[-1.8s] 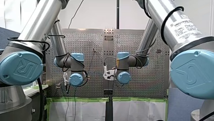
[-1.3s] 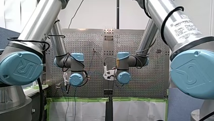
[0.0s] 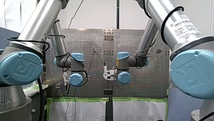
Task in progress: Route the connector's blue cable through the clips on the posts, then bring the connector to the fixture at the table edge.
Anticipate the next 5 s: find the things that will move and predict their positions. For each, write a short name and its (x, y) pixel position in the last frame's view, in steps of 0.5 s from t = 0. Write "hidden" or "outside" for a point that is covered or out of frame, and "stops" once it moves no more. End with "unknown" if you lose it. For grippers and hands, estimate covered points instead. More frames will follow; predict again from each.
blue cable with connector: (79, 84) (79, 84) (79, 84) (79, 84) (79, 84) (79, 84) (80, 85) (80, 88) (80, 87) (81, 82) (80, 77)
robot's left gripper: (84, 74) (84, 74) (84, 74) (84, 74) (84, 74) (85, 73) (88, 73) (88, 80) (86, 77) (87, 68) (86, 60)
robot's right gripper: (115, 71) (115, 71) (115, 71) (115, 71) (115, 71) (115, 71) (113, 75) (114, 86) (112, 82) (113, 73) (115, 64)

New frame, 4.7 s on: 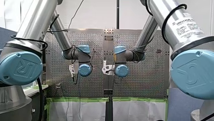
blue cable with connector: (81, 80) (80, 75) (79, 72) (79, 71) (78, 72) (78, 72) (79, 72) (80, 72) stops
robot's left gripper: (87, 65) (86, 57) (84, 49) (84, 48) (83, 51) (83, 50) (85, 52) (85, 51) (87, 52) stops
robot's right gripper: (114, 70) (115, 59) (117, 47) (119, 46) (119, 47) (119, 47) (120, 50) (121, 50) (123, 50) stops

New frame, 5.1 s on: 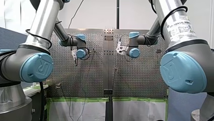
blue cable with connector: (82, 72) (82, 72) (82, 72) (82, 72) (81, 72) (82, 73) (83, 73) (85, 73) (87, 72) stops
robot's left gripper: (87, 51) (87, 51) (86, 50) (86, 51) (85, 52) (86, 55) (86, 56) (88, 55) (91, 50) (90, 51) (92, 48)
robot's right gripper: (124, 50) (123, 51) (124, 50) (124, 50) (123, 51) (122, 51) (122, 51) (121, 52) stops

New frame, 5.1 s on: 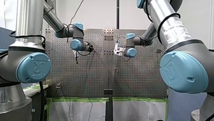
robot's left gripper: (92, 48) (91, 50) (91, 51) (91, 52) (93, 51) (98, 49) (105, 50) (103, 55) (100, 54) (97, 53) (98, 51)

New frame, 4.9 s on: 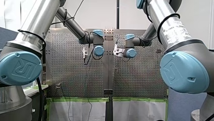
blue cable with connector: (87, 72) (87, 72) (87, 72) (87, 72) (87, 72) (87, 72) (87, 73) (87, 75) (87, 77) (87, 78) (88, 80)
robot's left gripper: (97, 52) (99, 51) (101, 53) (100, 50) (99, 51) (99, 51) (98, 53) (99, 55) (102, 61) (104, 63) (104, 64)
robot's right gripper: (120, 54) (120, 54) (120, 54) (120, 55) (120, 55) (120, 55) (120, 55) (122, 57) (124, 55) (126, 54) (130, 58)

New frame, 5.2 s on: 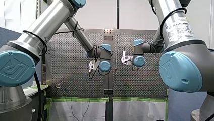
blue cable with connector: (88, 80) (90, 82) (91, 83) (91, 83) (92, 83) stops
robot's left gripper: (105, 66) (105, 69) (105, 70) (106, 72) (106, 70) stops
robot's right gripper: (131, 60) (133, 72) (132, 78) (131, 76) (132, 73) (134, 72) (134, 72) (134, 71) (135, 66) stops

